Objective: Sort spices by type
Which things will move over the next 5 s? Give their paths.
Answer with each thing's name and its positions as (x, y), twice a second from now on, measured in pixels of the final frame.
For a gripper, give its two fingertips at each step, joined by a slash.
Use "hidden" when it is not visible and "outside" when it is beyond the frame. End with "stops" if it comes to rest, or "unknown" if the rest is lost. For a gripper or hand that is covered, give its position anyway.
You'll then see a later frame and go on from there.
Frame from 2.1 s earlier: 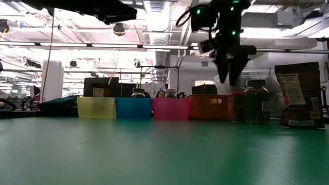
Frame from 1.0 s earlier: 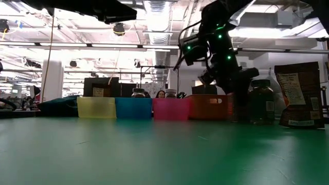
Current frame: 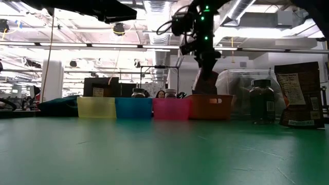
red spice container: (205, 83) (206, 104) hidden hidden hidden hidden hidden hidden hidden hidden hidden
green-lidded spice jar: (262, 102) (262, 102) (262, 102) (262, 102) (262, 102) (262, 102) (262, 102) (259, 102) (239, 95) (193, 70) (172, 58)
robot's left gripper: (136, 16)/(137, 13) (136, 17)/(136, 15) (135, 15)/(135, 13) (127, 9)/(126, 6) (125, 3)/outside (124, 4)/outside (124, 5)/outside (124, 5)/(121, 0) (121, 14)/(117, 12) (130, 30)/(129, 27) (160, 40)/(161, 36)
robot's right gripper: (206, 80)/(203, 77) (209, 102)/(204, 98) (209, 94)/(204, 89) (224, 70)/(221, 71) (255, 73)/(256, 72) (273, 77)/(271, 75) (271, 91)/(266, 89) (261, 93)/(255, 91) (238, 85)/(234, 84) (190, 57)/(191, 60) (179, 47)/(180, 49)

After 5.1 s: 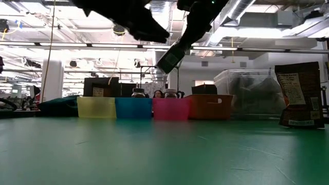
green-lidded spice jar: (171, 58) (171, 57) (171, 57) (169, 54) (161, 67) (144, 69) (141, 77) (143, 87) (143, 95) (143, 100) (143, 102)
robot's left gripper: (166, 41)/(168, 36) (175, 52)/(179, 51) (174, 54)/(177, 54) (175, 53)/(178, 53) (170, 63)/(171, 64) (147, 63)/(151, 62) (140, 79)/(146, 80) (144, 90)/(150, 91) (150, 90)/(153, 91) (148, 95)/(152, 96) (147, 91)/(151, 93)
robot's right gripper: (179, 47)/(180, 49) (179, 46)/(180, 48) (180, 45)/(180, 47) (176, 40)/(176, 42) (190, 31)/(190, 35) (191, 43)/(194, 47) (185, 32)/(189, 38) (185, 29)/(188, 35) stops

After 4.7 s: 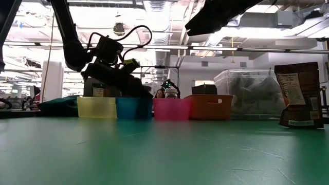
brown spice pouch: hidden hidden hidden hidden hidden hidden (28, 89) (95, 66) (103, 83) (104, 99) (104, 99)
robot's left gripper: (147, 96)/(152, 98) (146, 82)/(149, 84) (125, 48)/(119, 44) (28, 24)/outside outside outside (20, 79)/(19, 79) (94, 62)/(94, 62) (104, 76)/(104, 76) (103, 93)/(103, 93) (103, 92)/(103, 93)
robot's right gripper: (186, 27)/(188, 34) (186, 28)/(188, 35) (192, 50)/(193, 53) (188, 48)/(191, 51) (185, 41)/(188, 44) (183, 36)/(187, 40) stops

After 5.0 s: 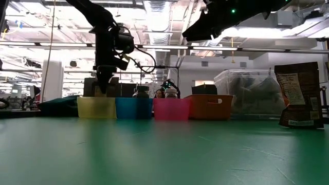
brown spice pouch: (301, 96) (301, 96) (301, 96) (301, 96) (288, 90) (257, 78) (225, 65) (197, 51) (188, 63) (202, 102) (217, 117)
robot's left gripper: (103, 92)/(103, 93) (115, 66)/(117, 67) (143, 38)/(141, 33) (155, 44)/(153, 40) (153, 54)/(151, 51) (168, 50)/(166, 47) (190, 42)/(191, 36) (197, 22)/(200, 13) (194, 25)/(198, 21) (194, 29)/(194, 29) (179, 62)/(178, 62)
robot's right gripper: (183, 35)/(186, 39) (198, 18)/(200, 25) (244, 47)/(238, 55) (298, 41)/(285, 52) (323, 80)/(307, 78) (287, 78)/(287, 78) (234, 53)/(234, 53) (211, 43)/(211, 43) (198, 33)/(198, 33) (199, 32)/(200, 37) (235, 72)/(230, 73)

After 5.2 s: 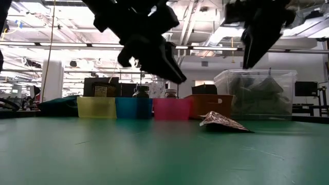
robot's left gripper: (184, 79)/(180, 81) (203, 99)/(196, 106) (214, 107)/(204, 115) (219, 122)/(208, 131) (208, 95)/(201, 102) (180, 84)/(174, 86) (155, 66)/(154, 67) (143, 50)/(143, 51) (141, 52)/(140, 53) stops
robot's right gripper: (248, 69)/(244, 70) (247, 33)/(246, 41) (247, 28)/(245, 36) (242, 23)/(241, 33) (242, 26)/(241, 35) (245, 56)/(244, 61) (226, 89)/(219, 86) (222, 122)/(211, 107) (227, 123)/(215, 107) (226, 123)/(216, 108) (224, 131)/(214, 113)

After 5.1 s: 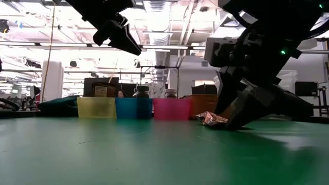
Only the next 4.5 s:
brown spice pouch: (220, 121) (216, 120) (216, 106) (208, 87) (197, 79) (185, 74) (178, 69) (174, 64) (161, 55) (135, 50)
robot's left gripper: (141, 52)/(140, 54) (140, 52)/(140, 54) (142, 52)/(140, 53) (176, 38)/(176, 39) (183, 48)/(185, 48) (184, 46)/(186, 45) (183, 51)/(183, 51) (181, 49)/(181, 49) (168, 41)/(168, 41) (141, 37)/(141, 37)
robot's right gripper: (223, 130)/(213, 112) (218, 124)/(216, 121) (217, 98)/(217, 98) (207, 57)/(206, 57) (200, 58)/(200, 58) (186, 48)/(186, 48) (180, 43)/(180, 43) (183, 41)/(184, 41) (194, 35)/(195, 35) (204, 34)/(206, 34)

